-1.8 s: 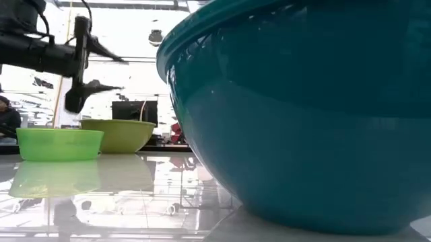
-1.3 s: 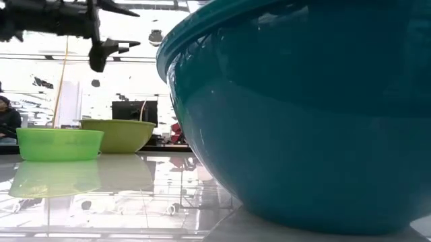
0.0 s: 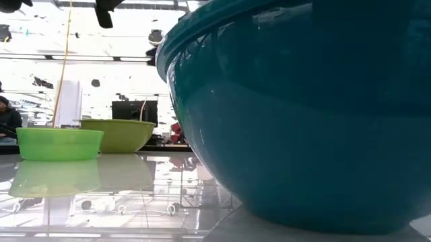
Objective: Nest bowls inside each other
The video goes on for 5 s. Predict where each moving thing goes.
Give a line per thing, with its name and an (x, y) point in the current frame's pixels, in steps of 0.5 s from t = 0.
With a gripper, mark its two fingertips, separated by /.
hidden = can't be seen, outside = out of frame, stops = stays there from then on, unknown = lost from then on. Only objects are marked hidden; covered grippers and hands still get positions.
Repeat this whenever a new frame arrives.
large olive green bowl: (118, 136) (118, 136) (118, 136) (136, 134) (164, 130) (194, 133) (216, 134) (222, 134) (226, 134) stops
robot's right gripper: (146, 61)/(147, 70) (131, 105)/(134, 105) (135, 117)/(137, 115) (138, 157)/(139, 155) (164, 144)/(165, 144) (196, 118)/(196, 120) (205, 135)/(208, 135) (181, 87)/(198, 97) outside outside outside

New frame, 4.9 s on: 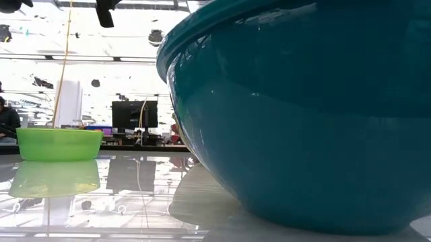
teal bowl: (310, 111) (310, 111) (310, 111) (310, 111) (310, 111) (310, 111) (310, 110) (310, 110) (308, 87) (305, 64) (303, 42)
robot's left gripper: outside outside (152, 0)/outside stops
robot's right gripper: outside outside outside outside (300, 67)/(300, 70) (247, 101)/(248, 103) (235, 134)/(237, 135) (231, 94)/(243, 104) (291, 57)/(300, 83) (355, 92)/(367, 143) (305, 93)/(307, 104)

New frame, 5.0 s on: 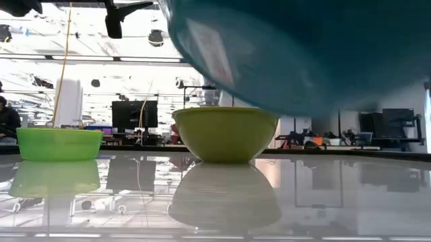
large olive green bowl: (226, 134) (230, 134) (243, 134) (249, 134) stops
teal bowl: (303, 42) (227, 73) (235, 116) hidden hidden hidden hidden hidden hidden hidden hidden
small translucent lime green bowl: (60, 144) (60, 144) (60, 144) (60, 144) (60, 144) (60, 144) (66, 140) (156, 86) (191, 96) (225, 105) hidden
robot's left gripper: (153, 0)/outside outside outside (153, 1)/outside (148, 35)/(148, 7) (80, 101)/(89, 76) (45, 150)/(49, 146) (165, 62)/(165, 62) (223, 54)/(223, 54) (249, 91)/(249, 91) (260, 85)/(263, 80)
robot's right gripper: (305, 93)/(307, 104) (243, 112)/(246, 115) (270, 130)/(273, 131) (252, 110)/(269, 126) (228, 63)/(237, 84) (230, 67)/(239, 87) (231, 66)/(240, 87) (244, 63)/(254, 82) (285, 47)/(295, 64) (320, 22)/(329, 41) (317, 34)/(326, 53)

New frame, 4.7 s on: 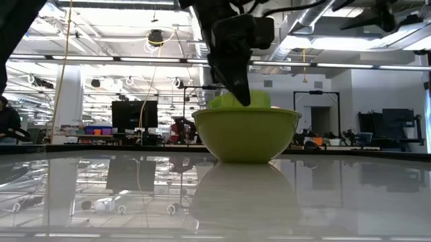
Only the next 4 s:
small red bowl: hidden hidden hidden hidden hidden (215, 111) (239, 77) (248, 95) hidden
robot's left gripper: (247, 105)/(247, 105) (257, 76)/(265, 65) (232, 47)/(242, 31) (204, 25)/(214, 10) (195, 16)/outside (193, 15)/outside (195, 13)/outside (200, 7)/outside (201, 6)/outside
robot's right gripper: (325, 21)/(334, 41) (312, 46)/(321, 66) (275, 80)/(283, 101) (243, 118)/(257, 134) (239, 142)/(251, 150) (227, 124)/(229, 126) (245, 70)/(246, 73) (258, 130)/(260, 132) (241, 84)/(255, 100)

